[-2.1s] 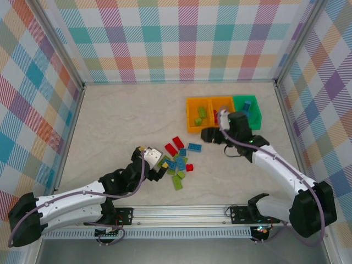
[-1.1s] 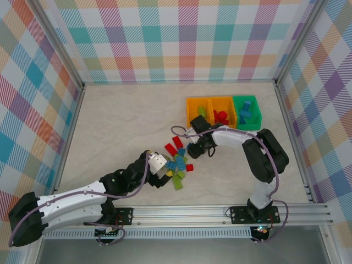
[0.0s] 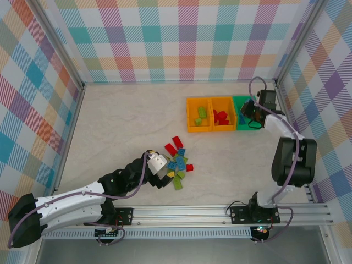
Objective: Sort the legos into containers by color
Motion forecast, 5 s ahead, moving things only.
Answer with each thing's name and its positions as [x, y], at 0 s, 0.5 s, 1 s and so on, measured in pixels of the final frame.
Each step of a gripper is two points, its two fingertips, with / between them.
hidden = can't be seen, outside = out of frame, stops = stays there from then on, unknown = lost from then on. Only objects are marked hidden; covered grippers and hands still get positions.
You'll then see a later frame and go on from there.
small green lego brick: [181, 174] [181, 174] [181, 174] hidden hidden hidden hidden hidden [193, 109] stops
long blue lego brick: [169, 164] [169, 164] [169, 164] hidden hidden hidden hidden [162, 169] stops
robot's left gripper: [158, 155]/[172, 171] [157, 153]/[172, 168] [159, 149]/[176, 160] [173, 168]/[186, 177] [175, 170]/[183, 177] [179, 174]/[183, 177] [191, 143]/[196, 146] [193, 106]/[201, 109] [184, 120]/[194, 125] [162, 159]/[173, 176] [155, 160]/[168, 178]
robot's right gripper: [244, 109]/[248, 111] [238, 109]/[247, 115] [204, 150]/[213, 150] [208, 169]/[218, 169] [208, 169]/[218, 170] [208, 169]/[218, 170] [210, 161]/[221, 161] [211, 160]/[222, 161] [205, 165]/[218, 166] [189, 172]/[203, 169] [186, 167]/[194, 165]

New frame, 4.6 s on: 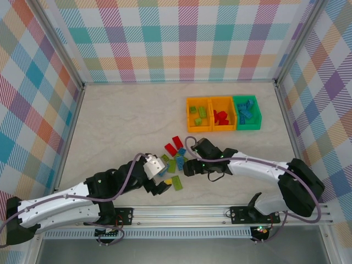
robot's left gripper: [158, 160]/[170, 179] [155, 160]/[168, 178] [156, 160]/[169, 178] [156, 159]/[169, 178] [152, 157]/[167, 174] [144, 154]/[162, 166] [157, 140]/[173, 138] [169, 139]/[181, 136] [174, 141]/[179, 140] [188, 128]/[193, 128] [222, 105]/[227, 106]
robot's right gripper: [186, 170]/[200, 167] [185, 167]/[194, 165] [190, 167]/[195, 166] [216, 127]/[221, 128] [217, 105]/[225, 106] [212, 118]/[222, 120] [203, 168]/[213, 165] [204, 172]/[215, 169] [204, 172]/[215, 169] [211, 161]/[226, 158] [216, 155]/[233, 153]

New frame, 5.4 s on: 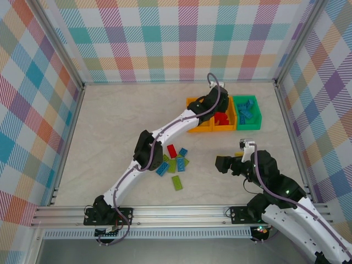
long blue lego brick: [180, 164] [180, 164] [180, 164] hidden hidden hidden hidden hidden hidden [247, 114] [247, 114]
robot's left gripper: [215, 99]/[225, 100] [206, 110]/[216, 115] [153, 150]/[167, 159] [138, 158]/[156, 169] [134, 170]/[154, 175] [150, 166]/[166, 173] [162, 157]/[175, 168] [152, 161]/[169, 168] [144, 162]/[164, 166] stops
robot's right gripper: [217, 156]/[234, 154] [210, 159]/[228, 157] [185, 168]/[200, 164] [173, 168]/[186, 164] [177, 163]/[183, 162] [198, 140]/[203, 139] [244, 112]/[249, 114] [240, 105]/[251, 109] [208, 124]/[220, 125] [184, 166]/[196, 159] [180, 162]/[187, 157]

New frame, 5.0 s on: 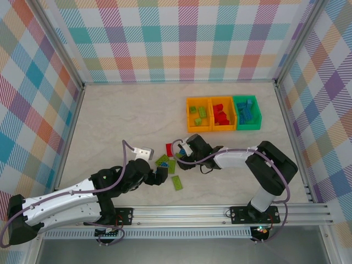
long green lego brick: [181, 157] [182, 152] hidden [196, 112] stops
long green lego brick: [162, 160] [162, 160] [162, 160] [162, 160] hidden hidden [159, 160] hidden hidden hidden [193, 120]
robot's left gripper: [146, 164]/[165, 169] [147, 164]/[166, 169] [152, 161]/[168, 167] [143, 165]/[162, 168] [148, 159]/[166, 161] [156, 154]/[170, 158] [156, 155]/[164, 157] [156, 141]/[162, 142] [197, 108]/[202, 109] [197, 101]/[207, 103] [176, 125]/[188, 132]
robot's right gripper: [180, 162]/[187, 157] [181, 165]/[185, 161] [201, 124]/[206, 123] [197, 111]/[206, 111] [187, 151]/[196, 147] [189, 183]/[197, 179] [188, 182]/[197, 177] [193, 171]/[204, 166] [204, 163]/[217, 158] [203, 164]/[217, 161] [193, 165]/[209, 158]

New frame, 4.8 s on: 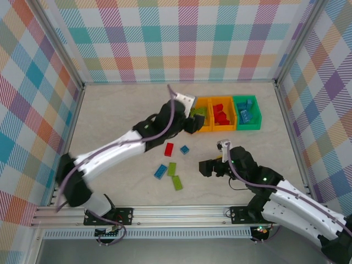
small blue lego brick: [184, 150] [184, 150] hidden hidden hidden hidden hidden [242, 111] stops
long red lego brick: [169, 150] hidden [169, 150] [169, 150] [169, 150] [169, 150] [169, 150] [169, 150] hidden [189, 137] [219, 113]
robot's left gripper: [190, 111]/[201, 116] [148, 146]/[163, 157] [146, 166]/[163, 178] [149, 164]/[166, 175] [155, 159]/[172, 169] [146, 160]/[165, 166] [138, 155]/[159, 156] [154, 153]/[172, 154] [166, 149]/[171, 150] [186, 139]/[190, 140] [219, 110]/[223, 111]
robot's right gripper: [200, 163]/[216, 158] [182, 161]/[197, 152] [180, 151]/[188, 146] [190, 146]/[195, 143] [239, 111]/[244, 113] [238, 98]/[249, 104] [223, 114]/[234, 118] [205, 167]/[217, 163] [197, 177]/[211, 172] [200, 168]/[216, 163] [215, 160]/[233, 156]

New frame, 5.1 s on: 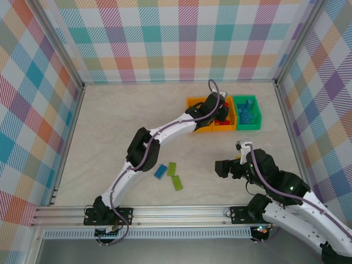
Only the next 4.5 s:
long green lego brick: [177, 183] [177, 183] [177, 183] [177, 183] hidden hidden [206, 128] [196, 116] stops
robot's left gripper: [220, 108]/[224, 109] [219, 102]/[229, 105] [188, 122]/[198, 127] [139, 144]/[154, 152] [127, 158]/[147, 166] [141, 162]/[158, 173] [154, 161]/[168, 172] [148, 159]/[166, 166] [162, 164]/[179, 168] [167, 162]/[177, 165]
robot's right gripper: [216, 162]/[235, 158] [217, 163]/[235, 160] [206, 164]/[224, 160] [177, 188]/[194, 178] [176, 186]/[184, 181] [183, 180]/[189, 177] [204, 126]/[210, 126] [193, 113]/[204, 113] [200, 139]/[215, 136] [204, 156]/[218, 154]

